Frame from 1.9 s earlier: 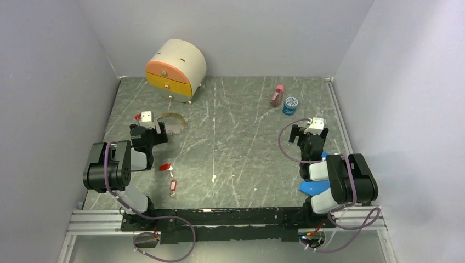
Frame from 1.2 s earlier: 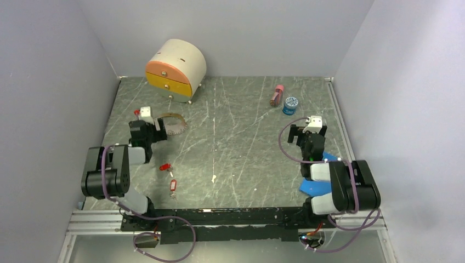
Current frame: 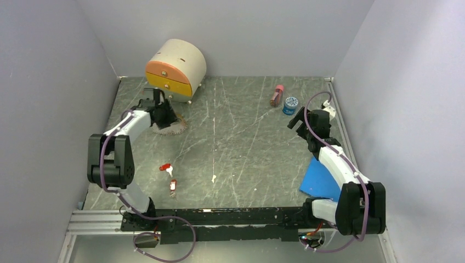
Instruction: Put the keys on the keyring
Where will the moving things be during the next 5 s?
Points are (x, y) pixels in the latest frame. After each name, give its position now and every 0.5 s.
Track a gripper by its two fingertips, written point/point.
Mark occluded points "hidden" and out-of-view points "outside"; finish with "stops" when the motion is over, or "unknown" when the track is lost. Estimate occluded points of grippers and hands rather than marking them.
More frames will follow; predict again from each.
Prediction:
large flat metal keyring: (169, 124) (169, 124) (172, 125) (190, 130) (230, 146) (233, 147) stops
robot's left gripper: (171, 124)/(178, 121) (180, 121)/(186, 119) (179, 119)/(187, 116) (205, 133)/(213, 131) (234, 144)/(245, 144) (207, 144)/(216, 138) (216, 153)/(224, 147) (218, 150)/(227, 146) (206, 154)/(216, 150) stops
robot's right gripper: (292, 121)/(308, 132) (286, 123)/(302, 132) (283, 124)/(299, 131) (278, 125)/(293, 131) (271, 127)/(286, 132) (248, 132)/(262, 135) (236, 135)/(248, 138) (238, 137)/(247, 140) (233, 139)/(245, 140) (226, 144)/(232, 145) (225, 142)/(230, 143)

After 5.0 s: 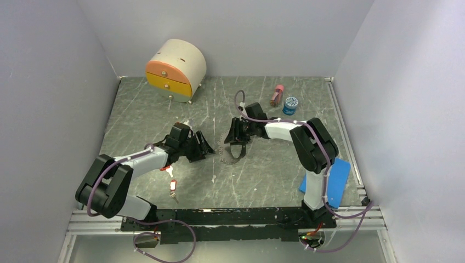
large flat metal keyring: (233, 147) (233, 147) (233, 147) (233, 147) (232, 146) (228, 138) (228, 126) (231, 122) (227, 126) (228, 132) (229, 137)
robot's left gripper: (205, 157)/(214, 152) (205, 157)/(214, 152) (204, 157)/(213, 153) (203, 158)/(213, 153) (203, 156)/(212, 152) (199, 141)/(210, 139) (195, 120)/(207, 122) (206, 118)/(213, 129) (222, 132)/(223, 144) (225, 134)/(227, 144) (221, 138)/(222, 148)
robot's right gripper: (225, 142)/(230, 143) (220, 141)/(225, 142) (221, 145)/(224, 145) (221, 147)/(222, 147) (219, 147)/(221, 147) (223, 142)/(223, 142) (229, 116)/(229, 116) (238, 124)/(239, 124) (232, 131)/(232, 131) (230, 135)/(230, 135) (230, 137)/(230, 136)

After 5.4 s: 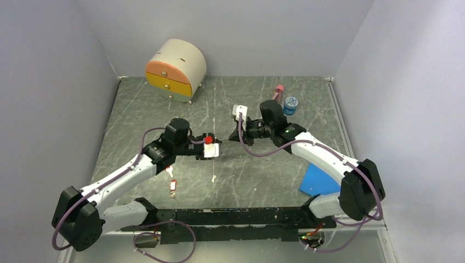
large flat metal keyring: (228, 140) (226, 139) (224, 139) (225, 139) (226, 140) (227, 140) (226, 138) (222, 133) stops
robot's left gripper: (222, 143)/(222, 153) (224, 148)/(223, 156) (218, 135)/(220, 143) (222, 138)/(222, 144) (226, 142)/(227, 147) (226, 143)/(226, 143) (224, 140)/(224, 140) (216, 130)/(216, 130) stops
robot's right gripper: (229, 138)/(229, 138) (227, 135)/(227, 135) (227, 136)/(227, 135) (226, 141)/(226, 140) (225, 140)/(225, 140) (225, 140)/(225, 140) (224, 139)/(226, 127) (219, 158)/(219, 147) (216, 149)/(219, 137) (230, 127)/(238, 117) (227, 135)/(233, 124)

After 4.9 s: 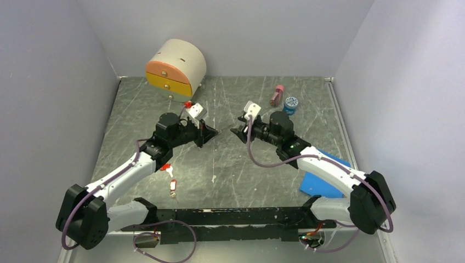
large flat metal keyring: (222, 131) (222, 131) (221, 131) (221, 131) (220, 131) (220, 133) (222, 138) (223, 142) (223, 143) stops
robot's left gripper: (218, 132)/(218, 132) (218, 131)/(218, 131) (217, 133)/(217, 133) (216, 132)/(216, 132) (216, 132)/(216, 132) (214, 134)/(214, 134) (216, 141)/(216, 141) (218, 146)/(218, 146) (218, 146)/(218, 146) (217, 150)/(217, 150) (215, 150)/(215, 150)
robot's right gripper: (230, 129)/(237, 119) (223, 142)/(227, 132) (219, 137)/(222, 132) (222, 133)/(223, 131) (223, 130)/(224, 128) (229, 123)/(241, 111) (229, 121)/(241, 110) (232, 118)/(242, 111) (228, 131)/(235, 131) (222, 141)/(228, 142) (221, 145)/(224, 146)

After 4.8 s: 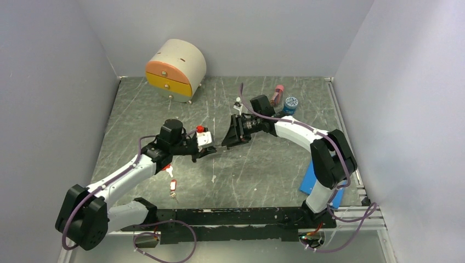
robot's left gripper: (216, 151)/(216, 151) (214, 151)/(214, 151) (215, 149)/(215, 149) (221, 143)/(221, 143) (218, 149)/(218, 149) (218, 147)/(218, 147) (219, 148)/(219, 148) (219, 148)/(219, 148) (213, 141)/(216, 153) (211, 144)/(212, 153) (214, 148)/(215, 155)
robot's right gripper: (222, 144)/(226, 146) (221, 147)/(223, 147) (229, 135)/(235, 129) (234, 152)/(238, 131) (227, 154)/(229, 136) (221, 158)/(221, 147) (217, 151)/(218, 144) (219, 147)/(219, 147) (219, 147)/(219, 147) (220, 143)/(220, 143) (219, 143)/(219, 143)

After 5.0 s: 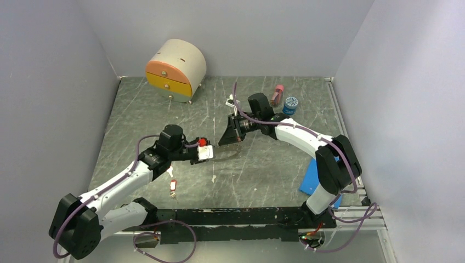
large flat metal keyring: (224, 150) (227, 150) (226, 149) (227, 148) (229, 146) (229, 144) (225, 141) (217, 136) (214, 132) stops
robot's left gripper: (215, 148)/(215, 155) (216, 148)/(217, 155) (207, 147)/(209, 153) (208, 146)/(210, 156) (214, 149)/(214, 149) (213, 149)/(213, 149) (213, 147)/(213, 147) (208, 142)/(208, 142) (207, 137)/(207, 137) stops
robot's right gripper: (219, 143)/(219, 143) (221, 142)/(221, 142) (221, 140)/(221, 140) (221, 140)/(221, 140) (222, 141)/(222, 141) (222, 133)/(224, 130) (228, 117)/(238, 113) (229, 118)/(236, 119) (216, 130)/(222, 131) (214, 124)/(217, 126) (213, 124)/(215, 125)

